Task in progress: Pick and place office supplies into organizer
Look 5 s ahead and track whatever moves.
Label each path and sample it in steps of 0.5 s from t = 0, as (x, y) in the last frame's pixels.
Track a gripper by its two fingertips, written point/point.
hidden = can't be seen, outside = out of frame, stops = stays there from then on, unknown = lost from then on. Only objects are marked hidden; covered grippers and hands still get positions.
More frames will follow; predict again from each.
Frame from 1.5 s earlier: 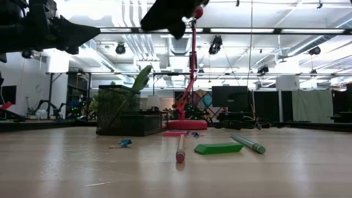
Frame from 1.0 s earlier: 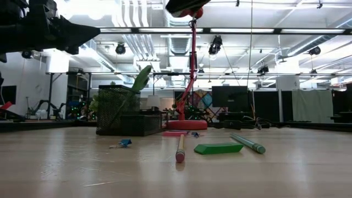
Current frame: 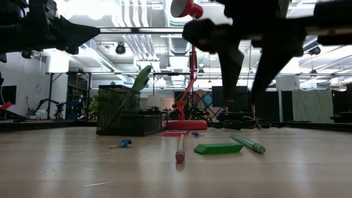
green pencil: (248, 144) (248, 144) (248, 144) (248, 144) (248, 144) (248, 144) (245, 144) (241, 144) (230, 132) (215, 112) (200, 92)
green eraser: (218, 148) (218, 148) (218, 148) (218, 148) (218, 148) (218, 148) (215, 148) (210, 148) (207, 148) (206, 148) (204, 148)
right gripper: (228, 100)/(252, 105) (227, 110)/(252, 114) (226, 120)/(252, 123) (229, 129)/(253, 132) (233, 138)/(256, 141) (232, 140)/(252, 142) (234, 141)/(249, 142) (238, 141)/(248, 142) (233, 131)/(240, 132) (221, 114)/(226, 115) (209, 97)/(213, 99)

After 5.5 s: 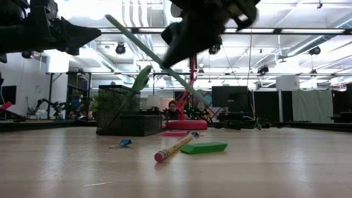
green pencil: (157, 61) (136, 51) (137, 30) (135, 24) (125, 39) (120, 52) (119, 58) (119, 59) (117, 67) (112, 93) (112, 93)
right gripper: (163, 67)/(166, 68) (135, 51)/(137, 52) (137, 27)/(137, 26) (134, 19)/(134, 17) (124, 37)/(123, 35) (117, 51)/(116, 50) (117, 59)/(117, 57) (117, 60)/(116, 58) (117, 61)/(116, 59) (116, 59)/(114, 56) (113, 46)/(109, 43)

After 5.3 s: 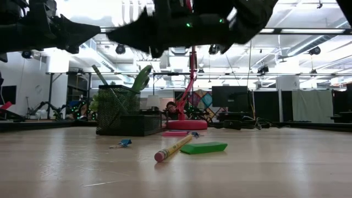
right gripper: (112, 38)/(107, 35) (139, 66)/(145, 69) (158, 79)/(180, 87) (173, 103)/(193, 110) (177, 107)/(197, 113) (168, 114)/(188, 120) (171, 133)/(192, 140) (176, 136)/(195, 140) (176, 135)/(194, 139) (177, 137)/(193, 140) (180, 139)/(193, 142)

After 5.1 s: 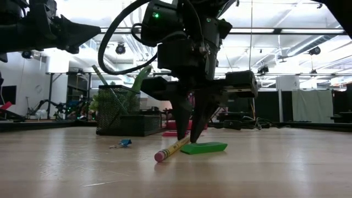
yellow pencil: (174, 148) (158, 145) (158, 140) (158, 127) (154, 109) (115, 69) (77, 41) (96, 23) (124, 11) (135, 11) (123, 23)
right gripper: (180, 140)/(193, 142) (186, 140)/(193, 142) (191, 135)/(196, 138) (193, 125)/(198, 127) (192, 113)/(197, 115) (145, 82)/(148, 84) (98, 60)/(100, 62) (102, 30)/(103, 32) (125, 17)/(126, 17) (134, 23)/(134, 20) (121, 36)/(121, 34)

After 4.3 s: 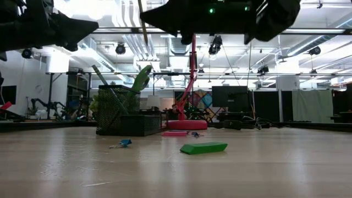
yellow pencil: (141, 7) (127, 19) (122, 30) (125, 36) (122, 40) (116, 43) (112, 49) (113, 53) (113, 55) (111, 59) (122, 92)
right gripper: (140, 17)/(140, 15) (126, 31)/(125, 29) (119, 42)/(119, 41) (123, 50)/(122, 48) (120, 53)/(119, 51) (116, 58)/(115, 56) (113, 62)/(113, 60) (115, 66)/(114, 65) (115, 68)/(115, 67) (116, 70)/(114, 68) (118, 70)/(114, 67)

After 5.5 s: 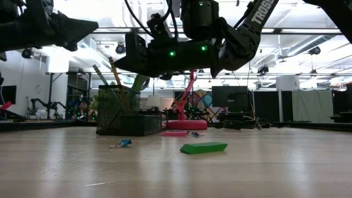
right gripper: (117, 67)/(113, 64) (117, 37)/(112, 33) (136, 36)/(131, 32) (157, 46)/(153, 41) (176, 53)/(172, 50) (189, 77)/(200, 74) (190, 109)/(207, 111) (192, 133)/(209, 139) (199, 142)/(215, 149) (202, 143)/(216, 148) (204, 141)/(217, 145)

